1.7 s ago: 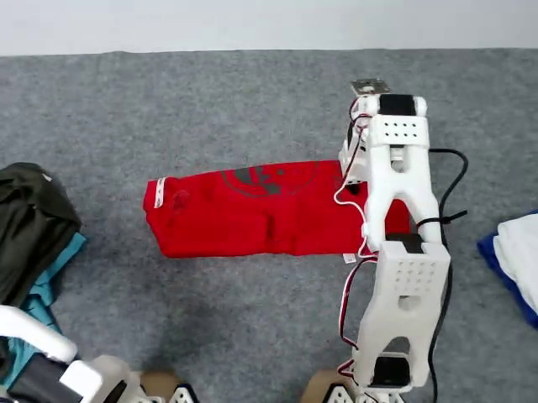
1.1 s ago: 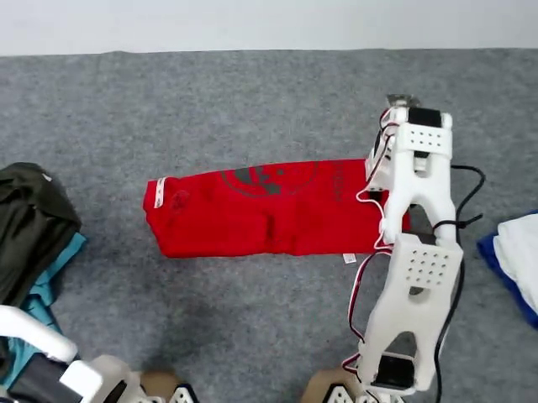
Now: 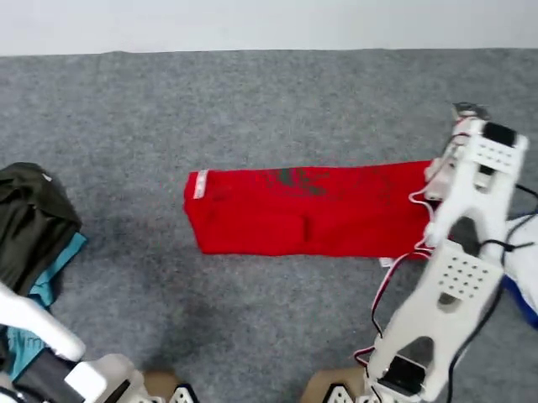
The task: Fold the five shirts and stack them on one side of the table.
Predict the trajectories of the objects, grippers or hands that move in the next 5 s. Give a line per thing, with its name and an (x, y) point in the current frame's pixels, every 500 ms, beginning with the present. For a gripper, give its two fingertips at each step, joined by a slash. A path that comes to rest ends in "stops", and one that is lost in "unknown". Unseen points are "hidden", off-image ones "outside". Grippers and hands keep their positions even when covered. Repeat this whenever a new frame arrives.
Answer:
red shirt: (318, 210) (302, 210) (285, 210) (268, 210) (262, 212) (261, 212) (261, 213) stops
right gripper: (434, 206)/(440, 207) (368, 202)/(374, 202) (302, 199)/(308, 196) (245, 208)/(251, 205) (221, 213)/(226, 210) (217, 209)/(224, 204) (210, 203)/(219, 194) (215, 214)/(225, 204) (218, 215)/(228, 206) (214, 193)/(222, 186) (205, 183)/(214, 176)

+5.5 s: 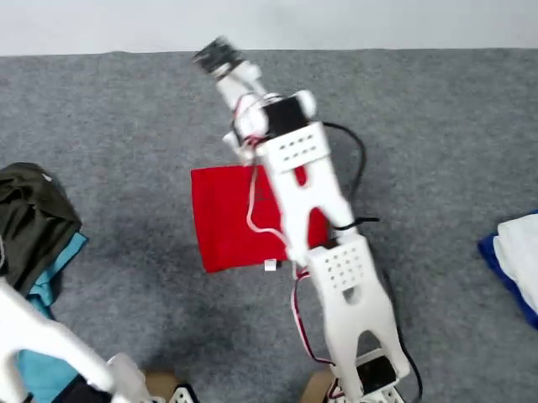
red shirt: (259, 216) (259, 216) (259, 216) (261, 216) (274, 213) (279, 201) (278, 186) stops
left gripper: (17, 327)/(8, 331) (21, 323)/(13, 327) (27, 321)/(19, 324) (27, 321)/(19, 324) (29, 320)/(21, 323) (37, 323)/(28, 326) (47, 328)/(37, 332) (50, 332)/(40, 335) stops
right gripper: (250, 166)/(260, 160) (306, 186)/(319, 183) (300, 207)/(316, 203) (299, 217)/(309, 214) (322, 207)/(330, 203) (322, 187)/(327, 182) (310, 164)/(315, 157) (309, 160)/(319, 150) (278, 193)/(287, 185) (246, 217)/(255, 209) (236, 215)/(244, 208)

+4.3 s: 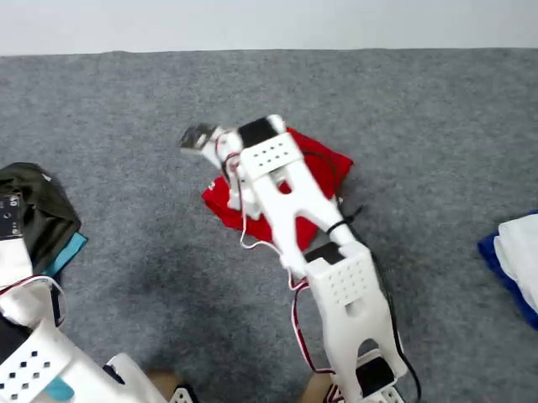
red shirt: (278, 186) (278, 186) (278, 186) (278, 187) (279, 187) (279, 187) (279, 186) (271, 187) (266, 188) stops
right gripper: (250, 217)/(260, 210) (240, 215)/(249, 208) (230, 213)/(238, 207) (274, 213)/(281, 206) (272, 207)/(279, 200) (238, 211)/(246, 202) (221, 216)/(228, 208) (216, 208)/(221, 201) (215, 209)/(223, 200) (236, 204)/(245, 194) (265, 219)/(273, 211)

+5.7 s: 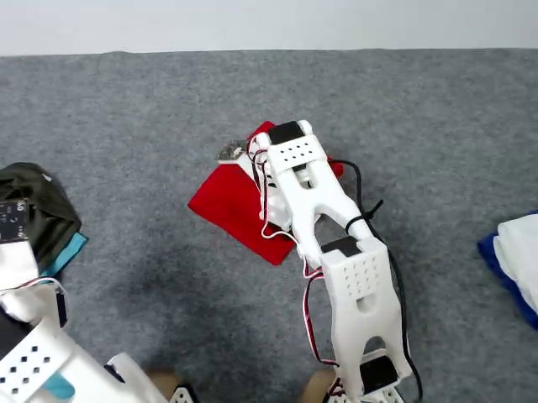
red shirt: (266, 192) (266, 192) (266, 192) (266, 192) (266, 192) (266, 192) (267, 191) (267, 186) (270, 180) (306, 173) (391, 173)
right gripper: (285, 233)/(293, 225) (281, 233)/(290, 225) (285, 220)/(295, 212) (285, 204)/(300, 204) (283, 188)/(303, 197) (269, 175)/(294, 192) (268, 181)/(289, 195) (275, 179)/(283, 185) (285, 174)/(292, 179) (325, 153)/(331, 159) (409, 139)/(414, 145)

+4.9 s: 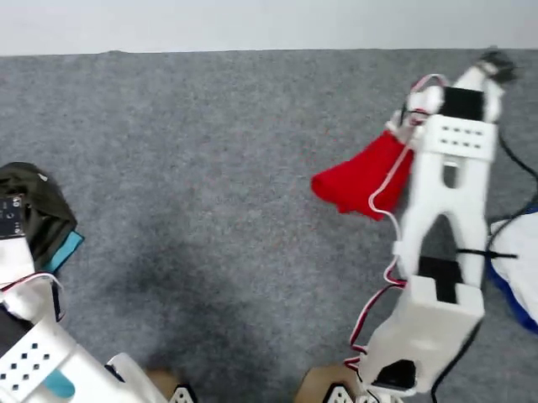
red shirt: (381, 172) (457, 181) (499, 177) (524, 199) (525, 236) (527, 253) (526, 255) stops
right gripper: (398, 138)/(403, 144) (479, 147)/(484, 154) (523, 144)/(528, 150) outside outside outside outside outside outside outside outside

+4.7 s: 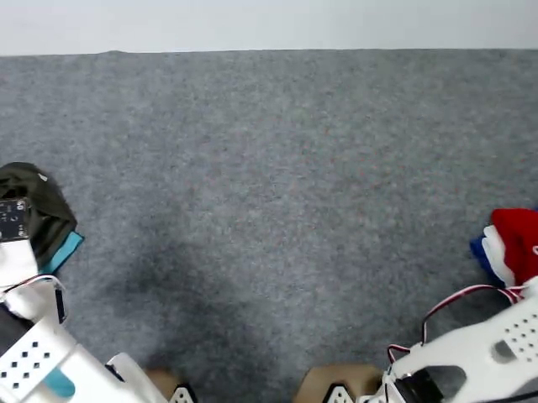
teal shirt: (35, 321) (35, 321) (35, 321) (35, 321) (35, 321) (35, 321) (35, 321) (36, 320) (37, 319) (41, 299) (41, 270)
left gripper: (51, 331)/(41, 334) (51, 331)/(41, 334) (51, 331)/(41, 334) (51, 332)/(39, 335) (52, 330)/(34, 336) (52, 327)/(29, 337) (52, 327)/(27, 338) (51, 334)/(34, 341) (50, 340)/(42, 344) (46, 305)/(38, 308) (35, 250)/(26, 254)
right gripper: outside outside outside outside outside outside (449, 278)/(460, 282) (430, 267)/(441, 271) (410, 257)/(421, 260) (393, 238)/(403, 239) (365, 228)/(374, 225)

